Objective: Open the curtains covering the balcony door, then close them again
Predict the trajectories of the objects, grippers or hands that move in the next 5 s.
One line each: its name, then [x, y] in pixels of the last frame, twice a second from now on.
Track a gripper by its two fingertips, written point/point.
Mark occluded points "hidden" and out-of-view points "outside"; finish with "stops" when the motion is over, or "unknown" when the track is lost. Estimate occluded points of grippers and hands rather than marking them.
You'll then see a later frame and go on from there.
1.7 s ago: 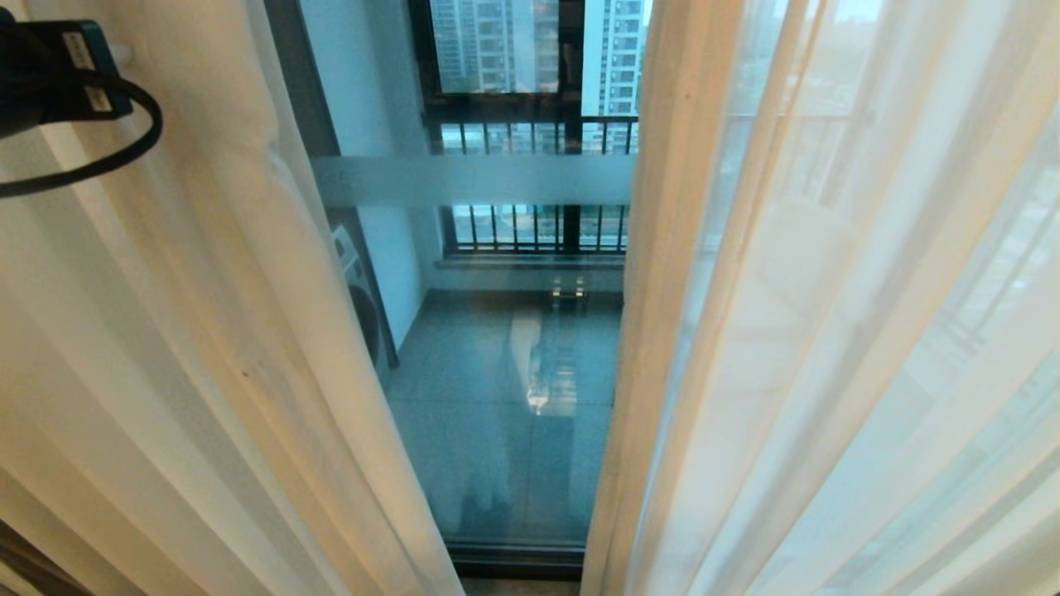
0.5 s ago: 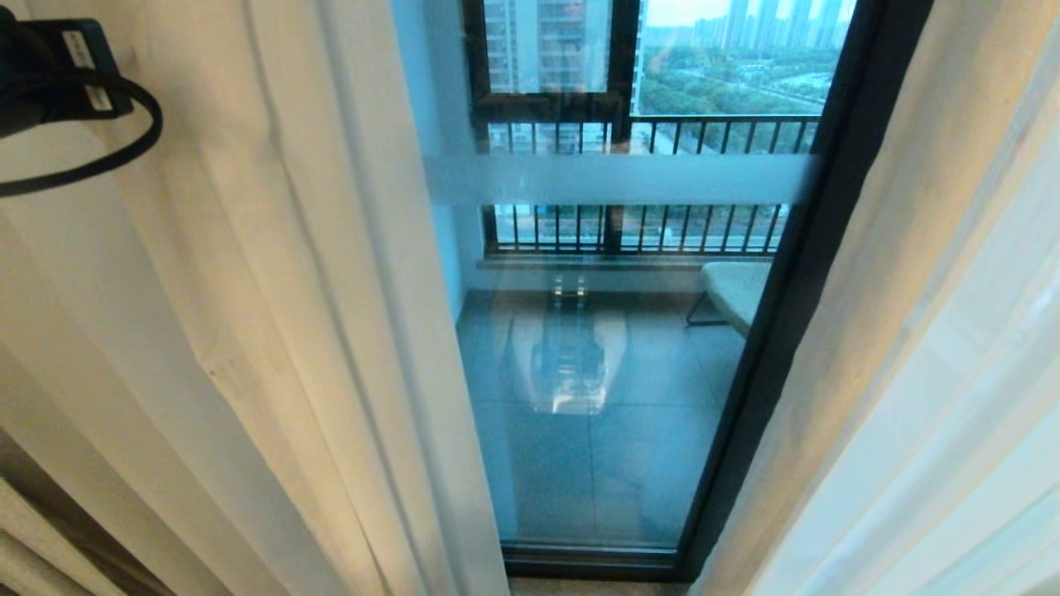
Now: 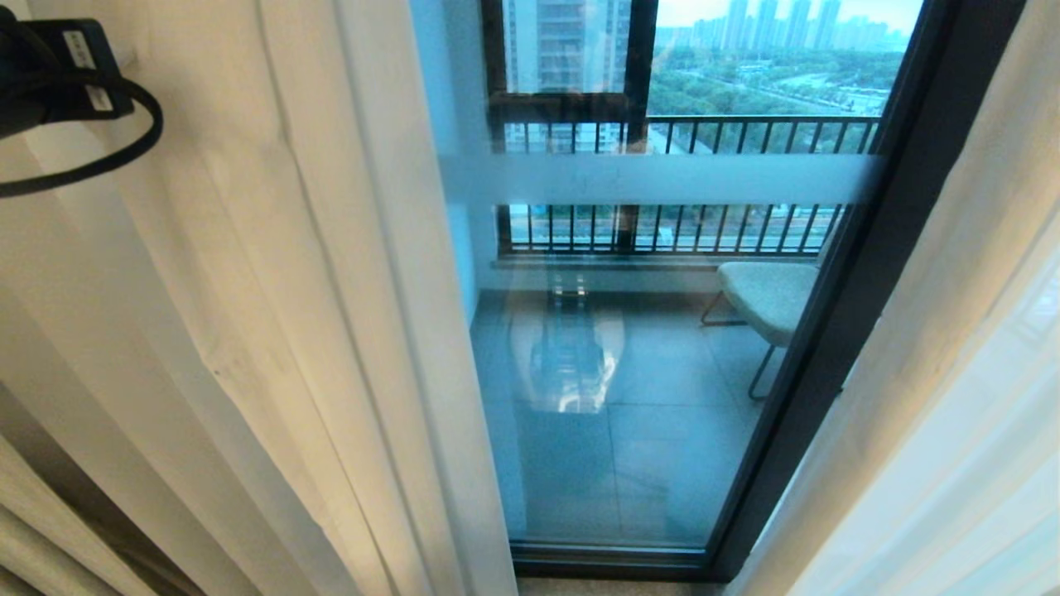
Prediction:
sheer white curtain: [260, 295] [265, 293] [259, 289] [245, 289] [230, 291] [235, 294] [232, 293] [220, 288] [205, 284] [190, 300] [170, 318]
sheer white curtain: [957, 391] [971, 434] [979, 466] stops
left gripper: [134, 53]/[129, 63] [137, 53]/[132, 63] [130, 53]/[125, 63] [134, 56]/[129, 66] [140, 59]/[135, 69] [164, 47]/[159, 57] [132, 18]/[127, 28] outside outside outside outside

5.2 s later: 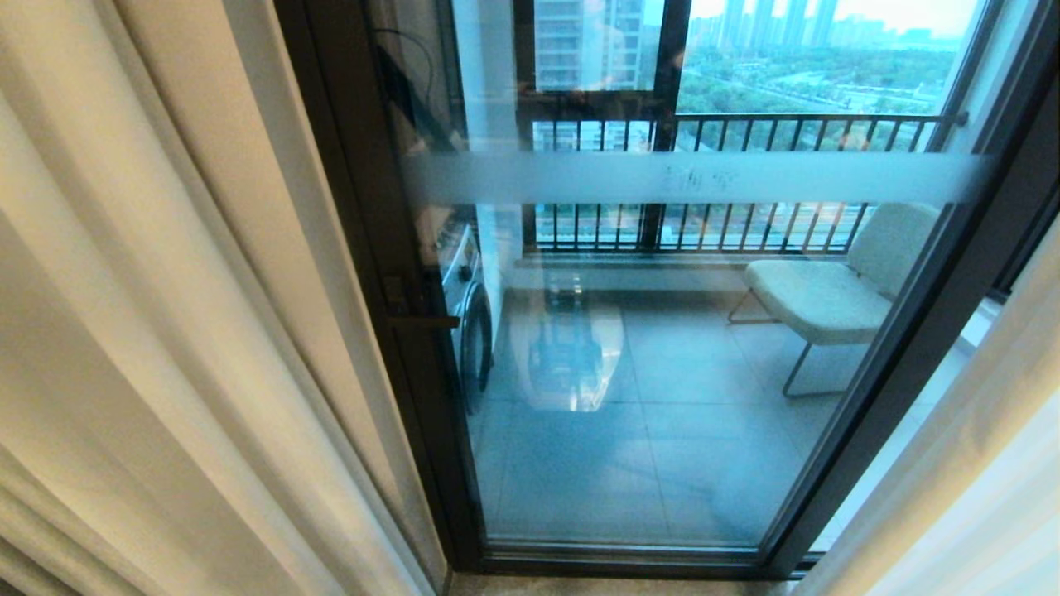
sheer white curtain: [156, 328] [118, 373] [110, 380] [113, 373] [116, 363] [119, 353] stops

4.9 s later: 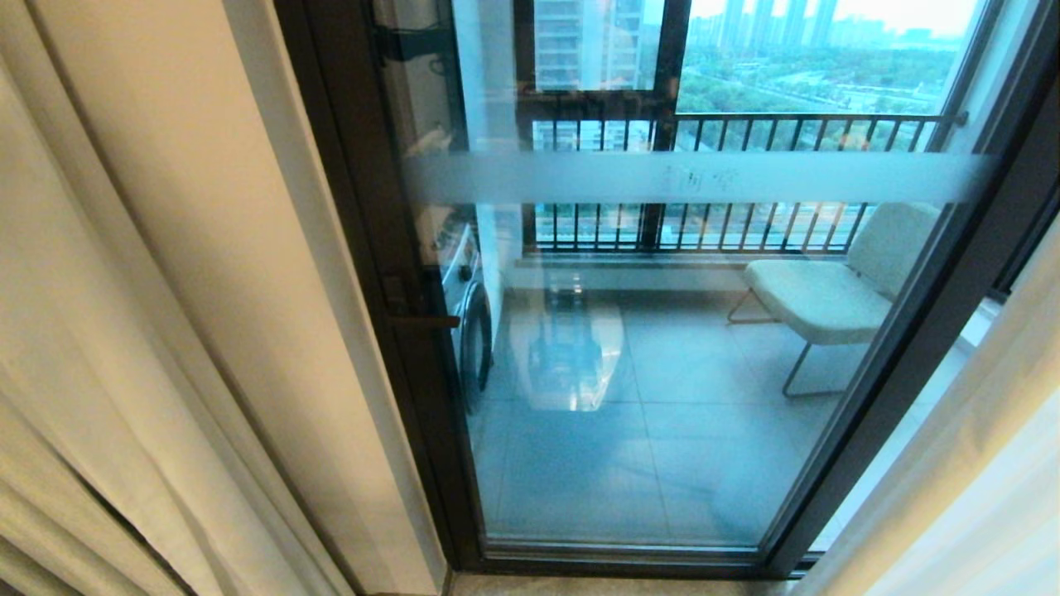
left gripper: outside outside outside outside [53, 257]/[5, 331] [139, 418]/[124, 447] outside outside outside outside outside

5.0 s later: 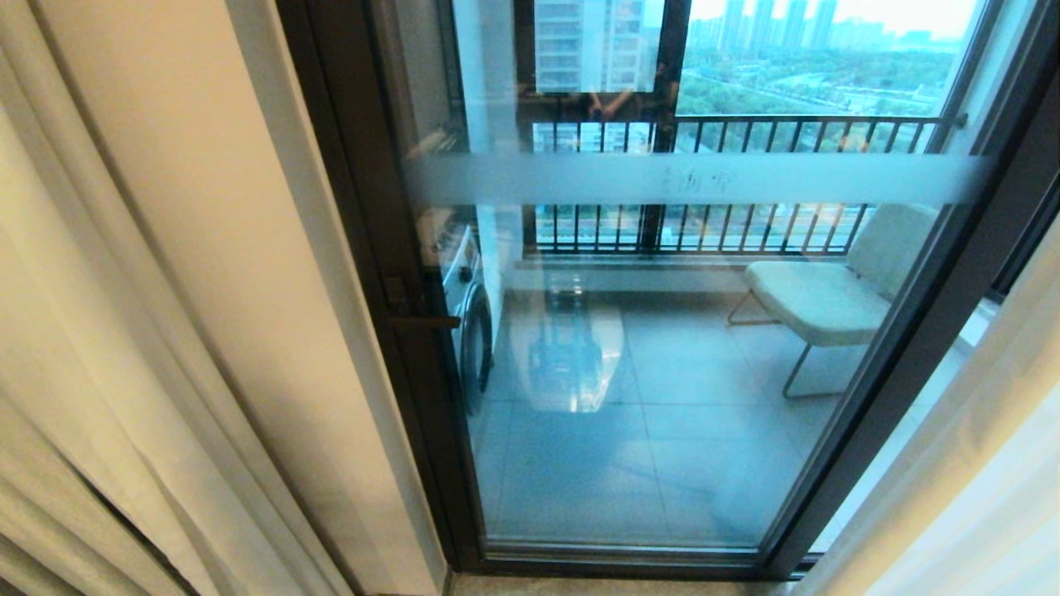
sheer white curtain: [119, 351] [118, 353] [106, 384] [94, 426] [84, 453] [78, 469] [77, 472] stops
sheer white curtain: [980, 470] [978, 464] [967, 419] [945, 369] [915, 338] [888, 319] [885, 318] stops

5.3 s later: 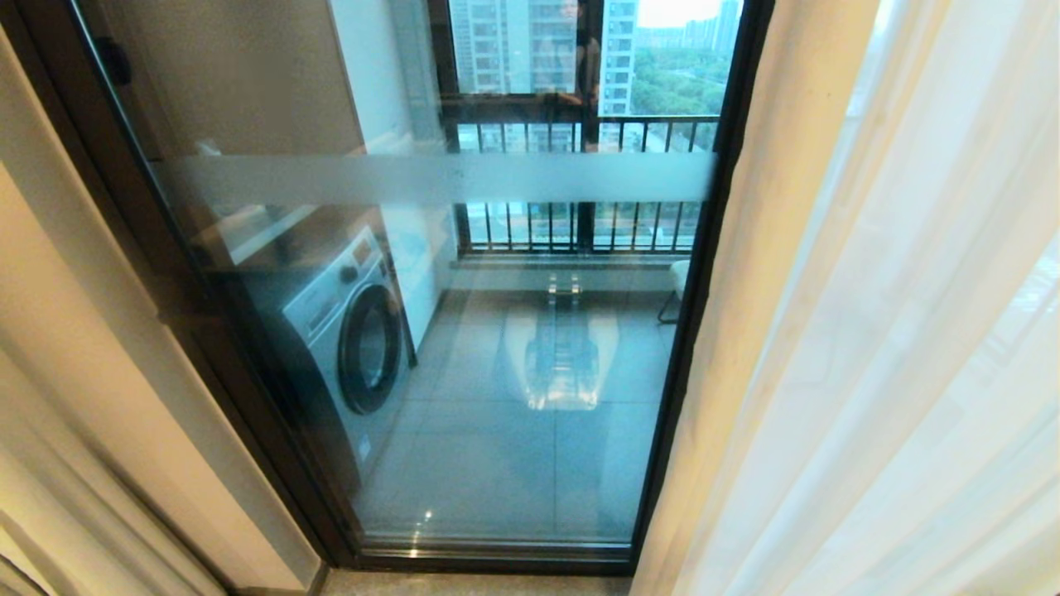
right gripper: outside [1022, 287]/[1040, 263] [927, 248]/[966, 205] [862, 174]/[910, 141] [805, 114]/[858, 98] [766, 78]/[817, 83] [750, 64]/[796, 73] [757, 67]/[794, 73] [781, 60]/[803, 66] [806, 50]/[819, 56] [856, 48]/[866, 54]

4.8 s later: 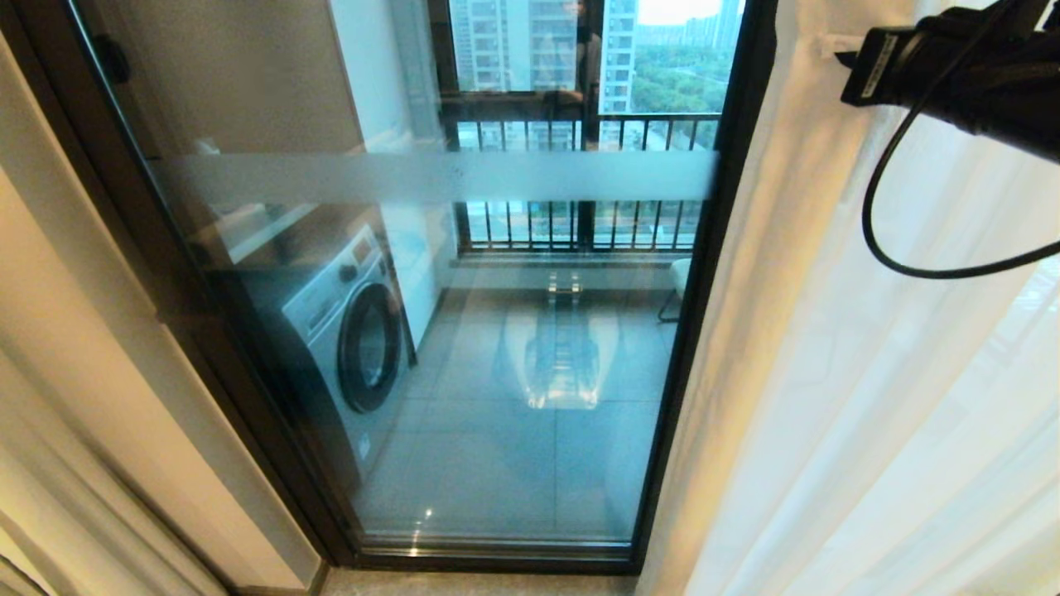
sheer white curtain: [75, 478] [75, 478] [75, 478] [75, 478] [75, 478] [75, 478] [75, 478] [72, 487] [68, 498] [61, 516] [54, 528]
sheer white curtain: [881, 318] [903, 332] [925, 341] [935, 350] [939, 353] [939, 353] [939, 353] [927, 347] [911, 340] [899, 334] [889, 332]
right gripper: [820, 45]/[830, 51] [910, 52]/[920, 59] [992, 65]/[1001, 72] [1040, 71]/[1048, 78] outside outside outside outside outside outside outside

